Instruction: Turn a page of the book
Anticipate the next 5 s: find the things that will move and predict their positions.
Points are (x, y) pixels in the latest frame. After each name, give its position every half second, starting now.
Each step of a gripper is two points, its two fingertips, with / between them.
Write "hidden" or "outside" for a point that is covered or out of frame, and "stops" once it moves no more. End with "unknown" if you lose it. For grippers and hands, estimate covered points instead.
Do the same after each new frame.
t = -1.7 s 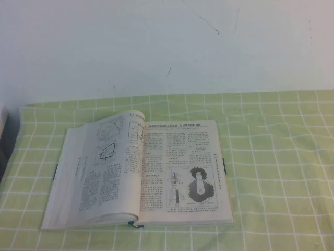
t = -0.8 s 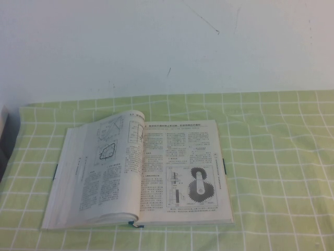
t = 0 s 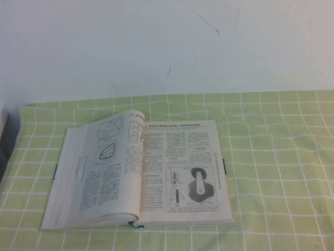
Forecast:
robot's left gripper: outside outside outside outside outside outside (52, 167)/(52, 167) (121, 144)/(121, 144) (127, 172)/(127, 172) stops
robot's right gripper: outside outside outside outside outside outside outside (272, 166)/(273, 165) (208, 163)/(222, 161) (211, 175)/(225, 174) (206, 168)/(219, 167)

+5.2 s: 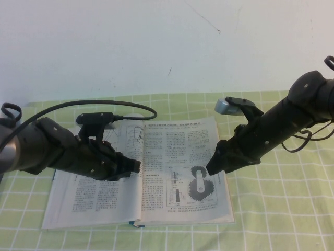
book page: (183, 169) (184, 170) (182, 168) (183, 169) (184, 169) (183, 169) (179, 167) (172, 162) (172, 159) (177, 163) (168, 158)
robot's left gripper: (127, 171)/(127, 171) (127, 171)/(127, 171) (127, 171)/(127, 171) (127, 171)/(127, 171) (127, 171)/(127, 171) (127, 171)/(127, 171) (127, 170)/(127, 170) (127, 170)/(127, 170) (130, 168)/(130, 168) (174, 174)/(174, 174) (193, 192)/(193, 192)
robot's right gripper: (209, 170)/(223, 169) (211, 171)/(225, 169) (206, 160)/(220, 159) (206, 167)/(220, 166) (209, 174)/(223, 173) (212, 175)/(227, 173) (204, 171)/(218, 171) (178, 153)/(190, 156) (177, 140)/(190, 143) (176, 155)/(189, 157) (168, 150)/(181, 154)

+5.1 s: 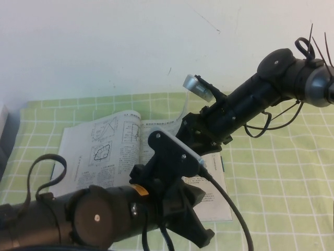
book page: (165, 157) (157, 153) (157, 152) (159, 151) (157, 156) (154, 166) (153, 163) (152, 159) (148, 150) (134, 151) (99, 159)
open hardcover book: (137, 170) (137, 170) (137, 170) (134, 169) (130, 167) stops
robot's left gripper: (198, 193)/(198, 193) (209, 190)/(209, 190) (184, 205)/(184, 205) (151, 186)/(151, 186) (131, 168)/(131, 168) (119, 172)/(119, 172) (193, 187)/(193, 187) (189, 196)/(189, 196) (170, 190)/(170, 190) (136, 162)/(136, 162) (95, 172)/(95, 172)
robot's right gripper: (170, 152)/(182, 156) (154, 142)/(165, 148) (154, 142)/(165, 148) (165, 136)/(175, 137) (206, 167)/(207, 167) (177, 191)/(177, 191) (176, 176)/(176, 176) (185, 149)/(185, 149) (155, 142)/(155, 142) (166, 162)/(166, 162) (179, 182)/(179, 182)

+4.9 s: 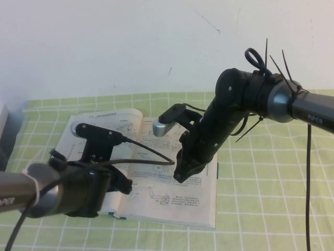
open hardcover book: (130, 167) (135, 166) stops
robot's left gripper: (95, 171)/(95, 171) (118, 176)/(118, 176) (123, 163)/(123, 163) (135, 114)/(135, 114) (86, 182)/(86, 182) (48, 217)/(48, 217) (46, 228)/(46, 228) (11, 229)/(11, 229) outside stops
robot's right gripper: (178, 177)/(178, 177) (209, 192)/(209, 192) (209, 173)/(209, 173) (274, 81)/(274, 81) outside outside outside stops

